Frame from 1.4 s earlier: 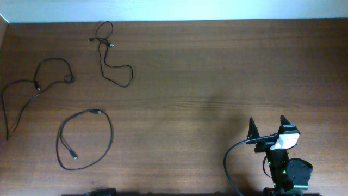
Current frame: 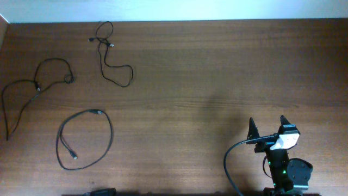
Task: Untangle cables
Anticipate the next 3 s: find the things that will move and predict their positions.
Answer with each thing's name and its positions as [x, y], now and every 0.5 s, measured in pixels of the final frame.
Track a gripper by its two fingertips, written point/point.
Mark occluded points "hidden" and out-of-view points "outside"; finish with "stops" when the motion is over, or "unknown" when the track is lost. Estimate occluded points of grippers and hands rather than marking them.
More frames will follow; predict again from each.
robot's left gripper: outside outside outside [81, 125]/[111, 119] [85, 123]/[114, 118] [89, 122]/[119, 119] [89, 122]/[119, 119]

